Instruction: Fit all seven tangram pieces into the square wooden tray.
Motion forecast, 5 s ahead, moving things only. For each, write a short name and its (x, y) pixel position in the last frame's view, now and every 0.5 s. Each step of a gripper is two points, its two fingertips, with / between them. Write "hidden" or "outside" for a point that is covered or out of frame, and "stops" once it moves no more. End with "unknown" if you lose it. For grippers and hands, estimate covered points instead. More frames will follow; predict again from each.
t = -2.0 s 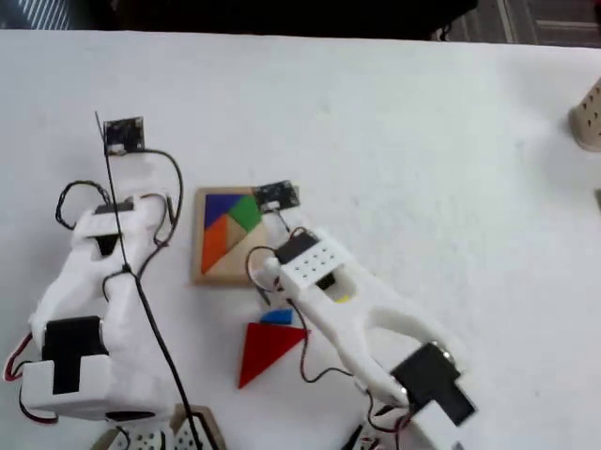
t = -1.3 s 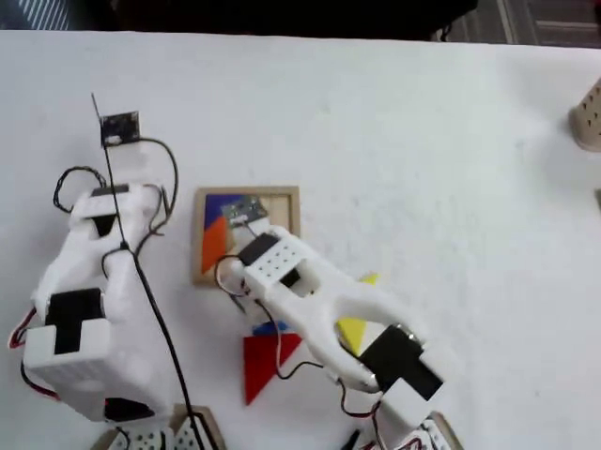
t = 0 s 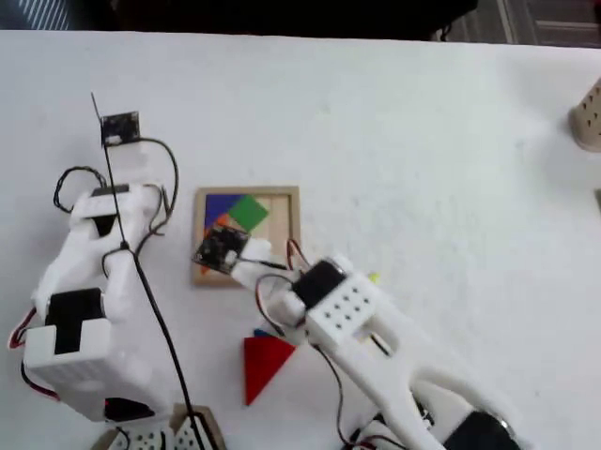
blue triangle: (269, 329) hidden hidden hidden hidden (264, 233) hidden (258, 233) (258, 233) (261, 234) (273, 230)
left gripper: (134, 208)/(146, 207) (132, 208)/(143, 207) (130, 208)/(141, 207) (130, 208)/(141, 207) (130, 208)/(141, 207) (130, 208)/(141, 207) (130, 208)/(141, 207) (130, 208)/(141, 207) (137, 216)/(148, 216) (232, 236)/(244, 239) (247, 224)/(259, 227)
right gripper: (284, 339)/(288, 315) (279, 347)/(283, 320) (275, 351)/(279, 326) (277, 337)/(281, 324) (278, 295)/(285, 284) (263, 248)/(275, 241) (246, 238)/(257, 230) (262, 202)/(281, 192) (317, 240)/(338, 232) (358, 205)/(379, 202) (359, 200)/(381, 197)

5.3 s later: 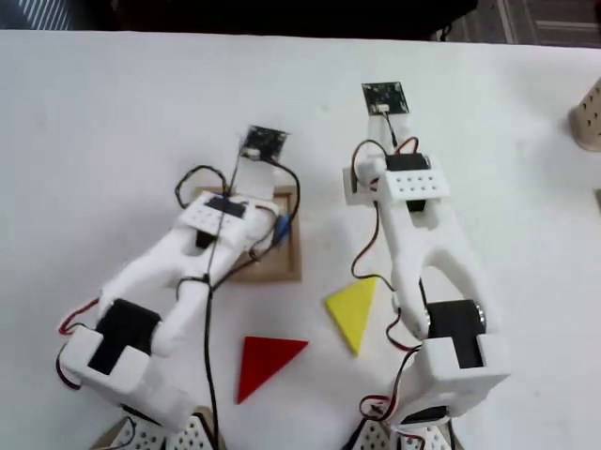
blue triangle: (280, 228) hidden hidden hidden (278, 210) (278, 210) (278, 210) hidden hidden hidden hidden
square wooden tray: (248, 235) (247, 235) (246, 234) (246, 234) (245, 234) (245, 233) (245, 233) (245, 233) (244, 232) (246, 228) (253, 222)
green square: hidden (246, 212) (246, 212) (246, 212) hidden (245, 211) (245, 211) (245, 211) (242, 214) (248, 209) (260, 202)
purple triangle: (218, 206) (217, 205) (216, 204) (216, 204) (215, 204) (215, 204) (215, 204) (215, 204) (213, 205) (222, 198) (235, 186)
orange parallelogram: hidden (213, 242) (213, 242) hidden hidden (213, 242) (213, 242) (213, 242) (212, 241) (214, 231) (219, 219)
small tan triangle: hidden hidden hidden hidden hidden (232, 232) (232, 232) (232, 232) (232, 233) (235, 227) (240, 218)
left gripper: (255, 217)/(268, 220) (270, 229)/(284, 235) (277, 234)/(291, 241) (270, 222)/(283, 227) (248, 212)/(260, 214) (189, 198)/(201, 198) (141, 189)/(152, 188) (112, 184)/(122, 178) stops
right gripper: (360, 197)/(381, 194) (360, 197)/(381, 194) (360, 197)/(381, 194) (360, 197)/(381, 194) (360, 197)/(381, 194) (339, 208)/(360, 203) (302, 223)/(320, 212) (277, 239)/(278, 217) (268, 221)/(269, 201) (266, 218)/(267, 198) (276, 205)/(282, 186)

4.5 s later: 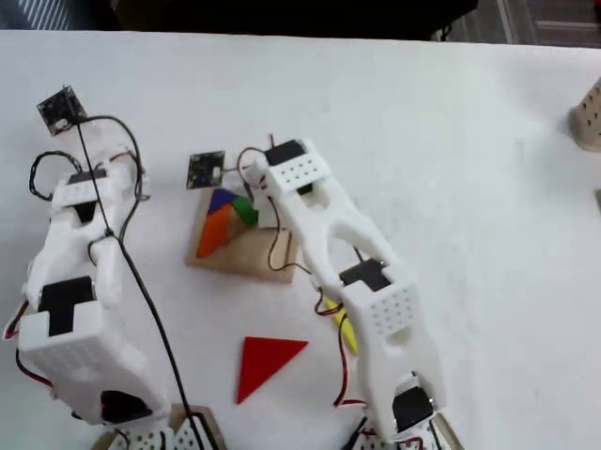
square wooden tray: (246, 228) (253, 222) stops
green square: (248, 209) (260, 202) (265, 200) (266, 200) (266, 200) (266, 200) (266, 200) (266, 200) (266, 200) hidden (266, 200)
purple triangle: (222, 198) (235, 186) (240, 181) (240, 181) (240, 181) (240, 181) (240, 181) (240, 181) (240, 181) (240, 181) hidden
orange parallelogram: (214, 231) (219, 219) (221, 215) (221, 215) (221, 215) (221, 215) (221, 215) (221, 215) (221, 215) (221, 215) hidden
small tan triangle: (235, 227) (240, 218) (242, 214) (242, 214) (242, 214) (242, 214) hidden (242, 214) hidden hidden hidden
left gripper: (112, 184)/(122, 178) (112, 184)/(122, 178) (112, 184)/(122, 178) (112, 184)/(122, 178) (117, 183)/(127, 178) (150, 186)/(161, 183) (264, 208)/(277, 212) (304, 214)/(321, 221) (294, 203)/(310, 209) (280, 197)/(295, 201) (240, 187)/(255, 189)
right gripper: (266, 218)/(267, 198) (276, 205)/(282, 186) (280, 195)/(290, 179) (271, 192)/(282, 176) (273, 179)/(286, 165) (340, 188)/(357, 182) (376, 184)/(395, 182) stops

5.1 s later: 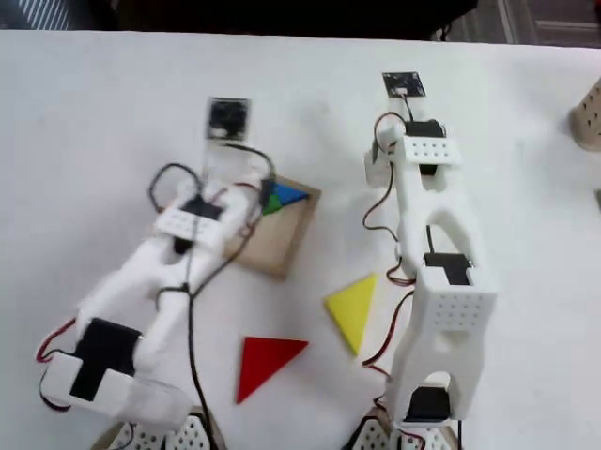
left gripper: (231, 185)/(246, 187) (249, 206)/(264, 209) (265, 205)/(280, 209) (239, 223)/(254, 226) (232, 217)/(247, 218) (220, 231)/(235, 233) (168, 214)/(183, 214) (158, 202)/(172, 202) stops
right gripper: (378, 182)/(397, 180) (378, 182)/(397, 180) (378, 182)/(397, 180) (376, 182)/(394, 180) (375, 182)/(393, 180) (375, 182)/(393, 180) (371, 207)/(390, 204) (364, 249)/(384, 246) (350, 278)/(373, 272) (336, 306)/(362, 298) (330, 299)/(356, 288)

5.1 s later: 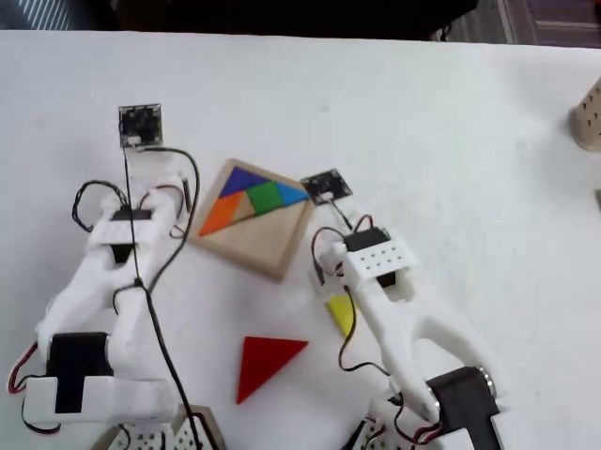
large yellow triangle: (349, 301) (348, 298) (347, 297) (347, 297) (346, 296) (376, 281) hidden hidden hidden hidden (362, 279)
right gripper: (330, 296)/(355, 284) (332, 294)/(359, 288) (326, 294)/(353, 288) (320, 294)/(347, 289) (315, 294)/(341, 290) (352, 276)/(376, 266) (314, 294)/(327, 275) (316, 293)/(332, 276) (319, 292)/(338, 277) (325, 289)/(344, 275) (333, 286)/(352, 271)

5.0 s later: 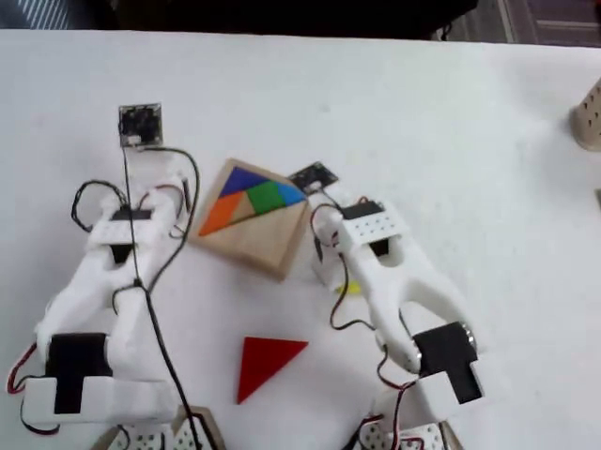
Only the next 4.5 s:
large yellow triangle: (362, 279) (367, 278) (371, 277) (374, 277) (377, 277) (377, 277) (377, 276) (377, 276) (377, 276) (375, 268)
right gripper: (333, 286)/(352, 271) (338, 291)/(356, 275) (341, 294)/(359, 277) (342, 293)/(362, 276) (346, 290)/(366, 275) (346, 289)/(366, 274) (346, 285)/(367, 271) (345, 290)/(368, 275) (345, 294)/(368, 279) (346, 283)/(368, 269)

